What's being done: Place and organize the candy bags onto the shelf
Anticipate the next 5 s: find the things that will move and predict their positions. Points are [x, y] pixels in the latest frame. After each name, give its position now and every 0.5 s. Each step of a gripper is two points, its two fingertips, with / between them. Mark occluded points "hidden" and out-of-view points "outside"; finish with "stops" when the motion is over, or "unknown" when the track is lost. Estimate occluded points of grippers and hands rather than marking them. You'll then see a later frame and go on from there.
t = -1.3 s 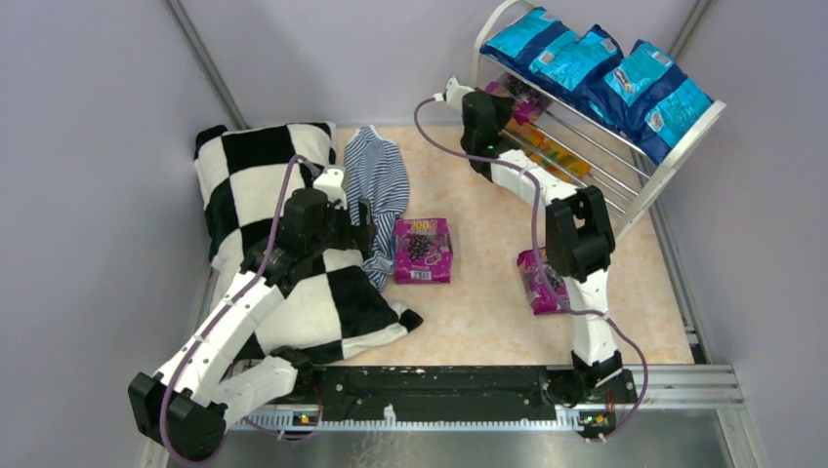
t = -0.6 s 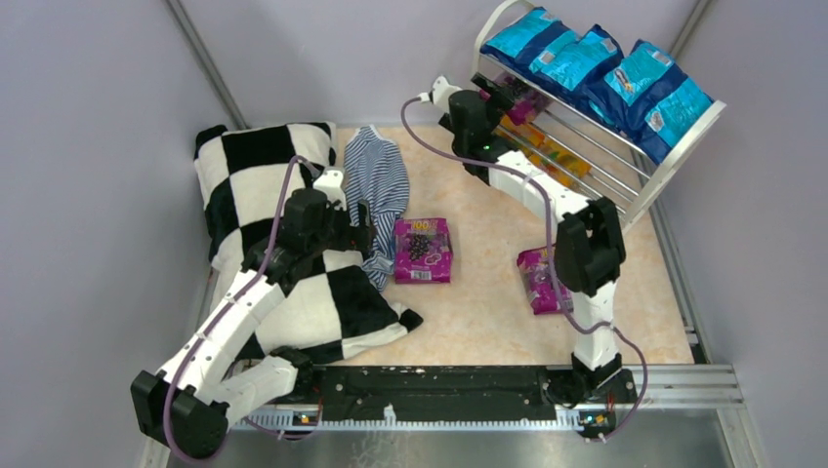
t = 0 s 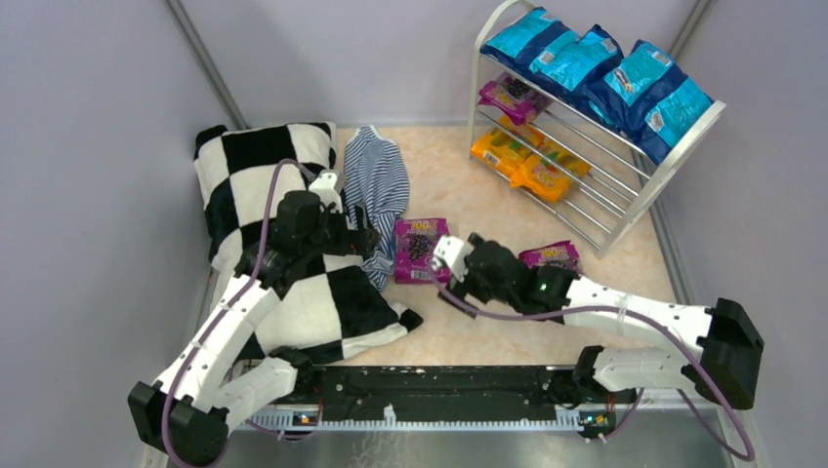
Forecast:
purple candy bag: [422, 249] [422, 249] [422, 249] [422, 249] [425, 251] [432, 255] [442, 259] [446, 263] [444, 263] [447, 262] [476, 247]
robot's right gripper: [456, 294]/[475, 258] [444, 317]/[442, 278] [420, 302]/[415, 268] [415, 285]/[413, 269] [416, 273]/[416, 270] [426, 257]/[426, 257] [441, 261]/[441, 260] [441, 297]/[443, 261] [439, 293]/[440, 269] [444, 275]/[444, 269] [471, 252]/[472, 248]

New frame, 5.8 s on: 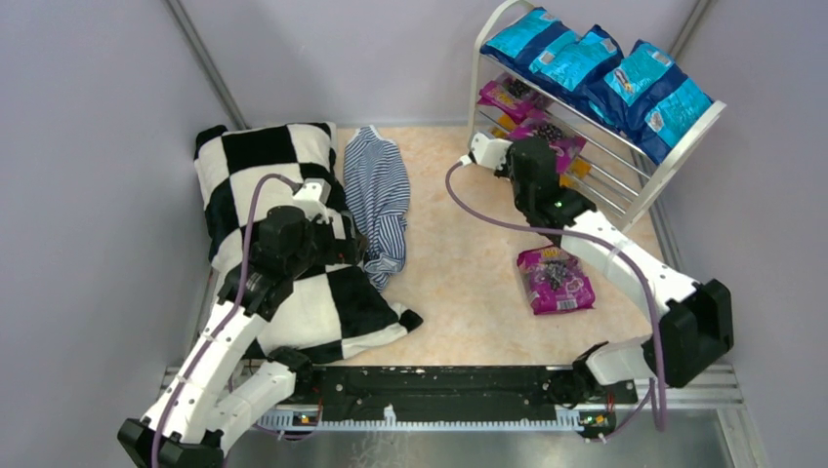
purple candy bag: [549, 145] [557, 133] [563, 126] stops
robot's right gripper: [538, 144]/[539, 141] [557, 119]/[558, 117] [560, 115]/[561, 113] [548, 130]/[558, 112] [518, 169]/[545, 135] [514, 242]/[556, 240] [528, 238]/[564, 254] [533, 251]/[562, 261] [488, 259]/[508, 254] [479, 245]/[513, 239] [521, 235]/[536, 238]

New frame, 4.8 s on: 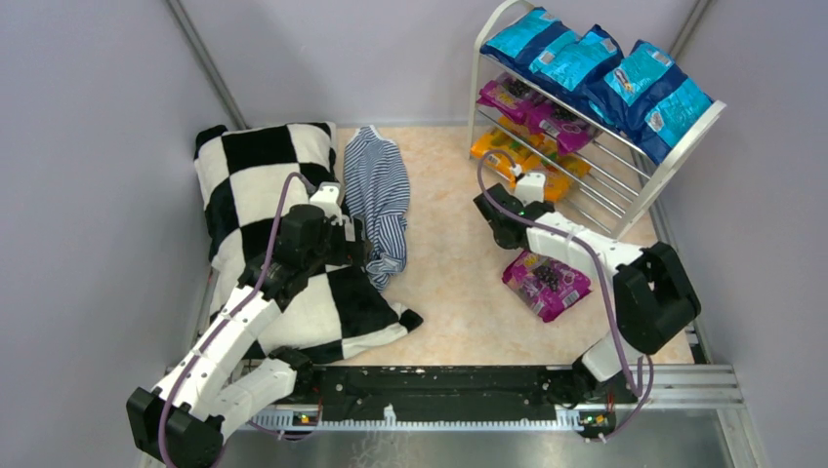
purple candy bag: [546, 283] [530, 274] [514, 266] [505, 262] [506, 262] [505, 258] [504, 253] [512, 242] [545, 204] [586, 173] [609, 159]
robot's right gripper: [521, 231]/[543, 234] [525, 246]/[529, 246] [479, 260]/[479, 260] [458, 282]/[485, 256] [472, 276]/[500, 258] [480, 274]/[495, 261] [489, 262]/[491, 261] [504, 252]/[507, 249] [540, 204]/[542, 201] [589, 156]/[591, 153] [606, 154]/[608, 151]

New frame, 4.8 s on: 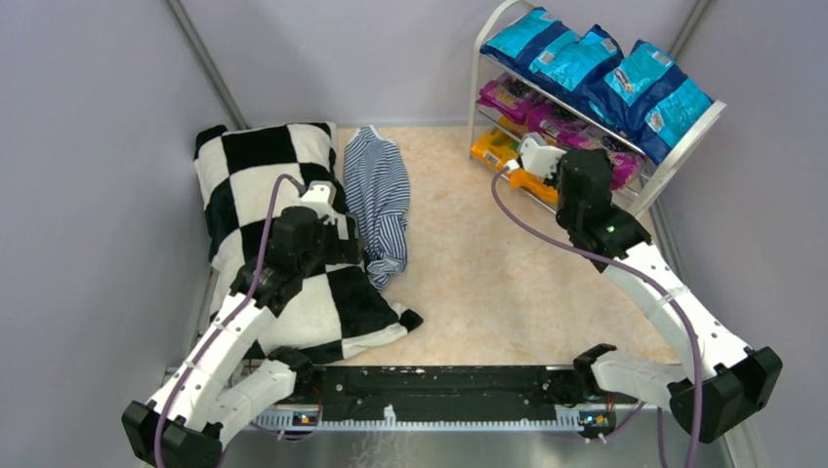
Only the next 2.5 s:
robot's left gripper: [327, 238]/[363, 241] [329, 238]/[366, 242] [331, 239]/[367, 243] [332, 238]/[368, 242] [334, 233]/[370, 236] [297, 138]/[337, 148]
robot's right gripper: [599, 152]/[601, 149] [607, 152]/[609, 150] [616, 144]/[618, 141] [589, 174]/[618, 150] [543, 195]/[594, 179] [674, 151]/[719, 147]

